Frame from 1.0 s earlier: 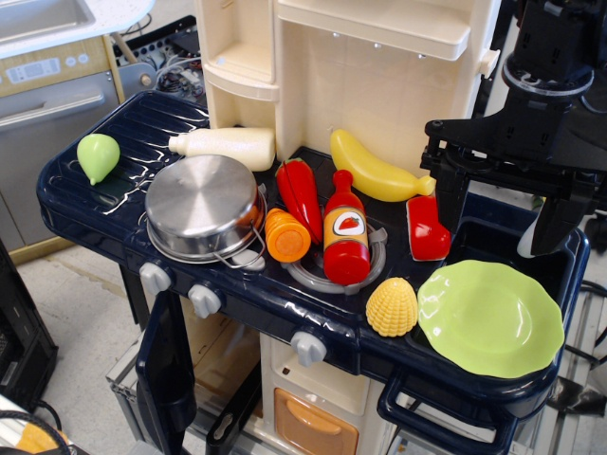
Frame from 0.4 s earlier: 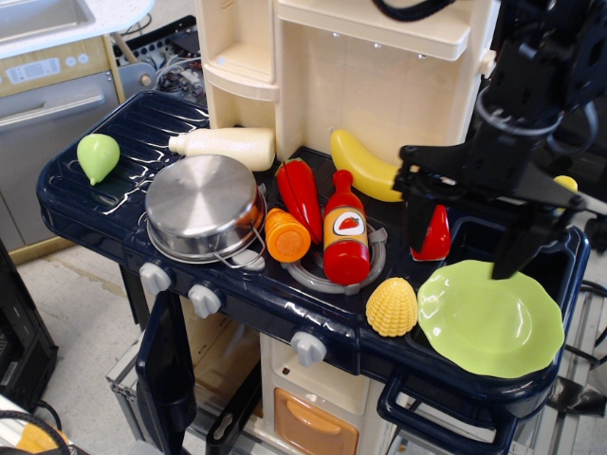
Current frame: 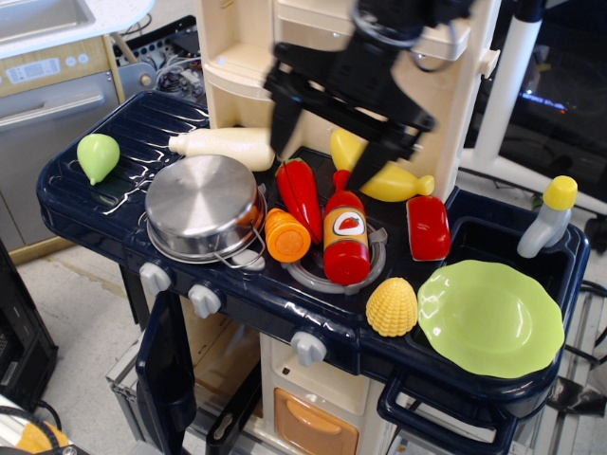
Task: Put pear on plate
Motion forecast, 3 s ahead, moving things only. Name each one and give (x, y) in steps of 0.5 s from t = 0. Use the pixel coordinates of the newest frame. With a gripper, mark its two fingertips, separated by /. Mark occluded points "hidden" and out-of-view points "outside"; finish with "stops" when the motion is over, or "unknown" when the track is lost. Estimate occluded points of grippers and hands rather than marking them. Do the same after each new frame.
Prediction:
green toy pear: (98, 156) (98, 156) (98, 156) (96, 156) (88, 159) (153, 133) (217, 107)
black gripper: (276, 155)/(355, 187) (131, 121)/(198, 145) (46, 123)/(100, 139) (55, 147)/(104, 159) (68, 160)/(106, 169) (130, 134)/(176, 144) (192, 107)/(247, 118)

